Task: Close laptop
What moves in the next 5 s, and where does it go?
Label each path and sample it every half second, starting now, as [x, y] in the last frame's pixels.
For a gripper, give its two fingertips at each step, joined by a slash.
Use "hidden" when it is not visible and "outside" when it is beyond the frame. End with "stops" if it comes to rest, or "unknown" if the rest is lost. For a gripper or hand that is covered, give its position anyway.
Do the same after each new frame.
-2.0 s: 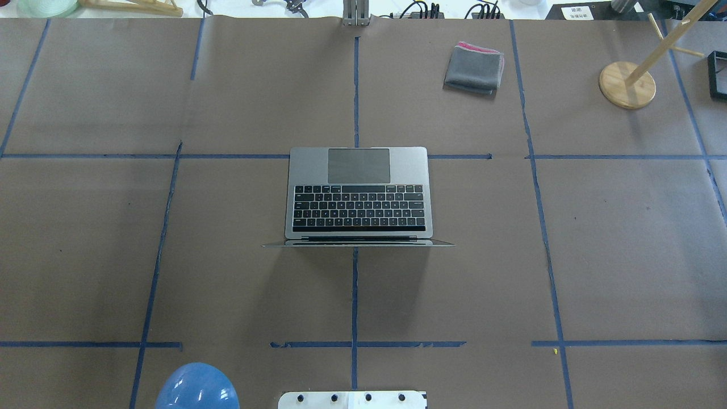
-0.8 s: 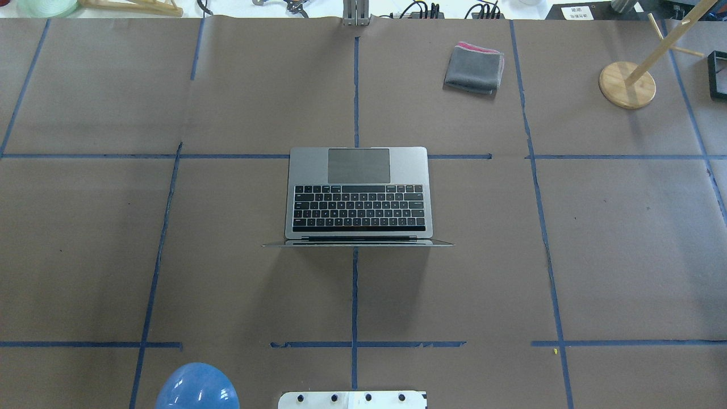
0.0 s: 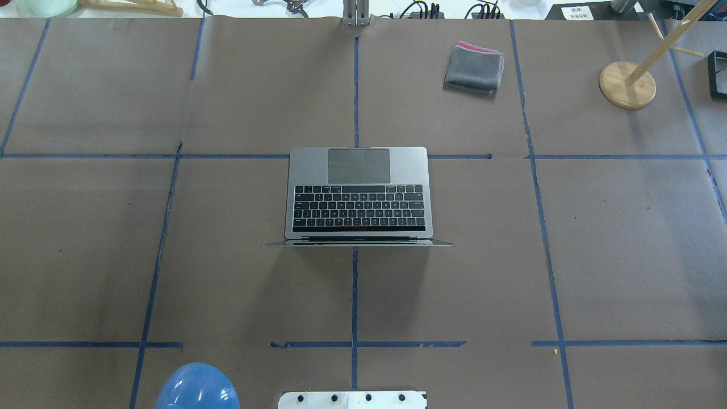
robot's left gripper: outside outside outside [43, 129]/[93, 118] [186, 166]/[212, 159] [258, 219]/[259, 219] [273, 237]/[273, 237] [289, 262]/[289, 262] [302, 271]/[302, 271] stops
robot's right gripper: outside outside outside outside outside [621, 174]/[636, 177] [538, 229]/[538, 229] [443, 277]/[443, 277] [415, 301]/[415, 301] [410, 286]/[410, 286] [413, 270]/[413, 270]

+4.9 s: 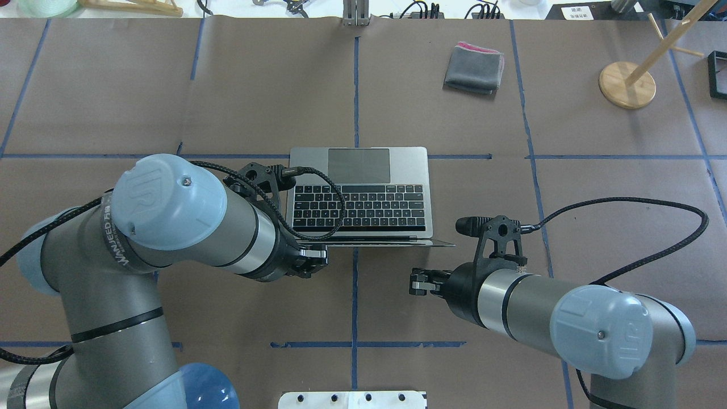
robot's left gripper: [306, 271]/[307, 271] [307, 271]/[307, 271] [312, 263]/[312, 263] [311, 224]/[312, 224] [308, 196]/[308, 196] [308, 187]/[308, 187] [315, 178]/[316, 178] [313, 173]/[314, 173] stops
robot's right gripper: [414, 274]/[414, 274] [403, 239]/[403, 239] [407, 207]/[407, 207] [413, 198]/[413, 198] [418, 193]/[418, 193] [415, 183]/[415, 183] [408, 174]/[408, 174] [401, 162]/[401, 162] [403, 155]/[403, 155] [406, 147]/[406, 147] [408, 138]/[409, 138]

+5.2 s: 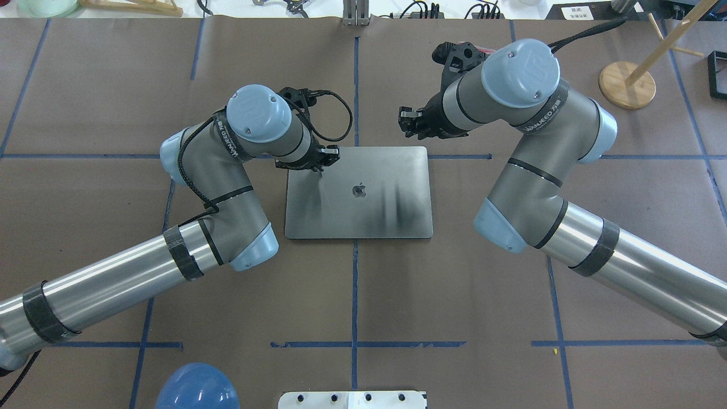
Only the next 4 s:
robot's left gripper: [316, 167]/[320, 167] [284, 147]/[313, 141] [190, 122]/[235, 118] [39, 114]/[88, 120] outside outside outside stops
robot's right gripper: [407, 134]/[417, 135] [433, 119]/[470, 127] [523, 134]/[569, 130] [674, 152]/[719, 139] outside outside outside outside outside

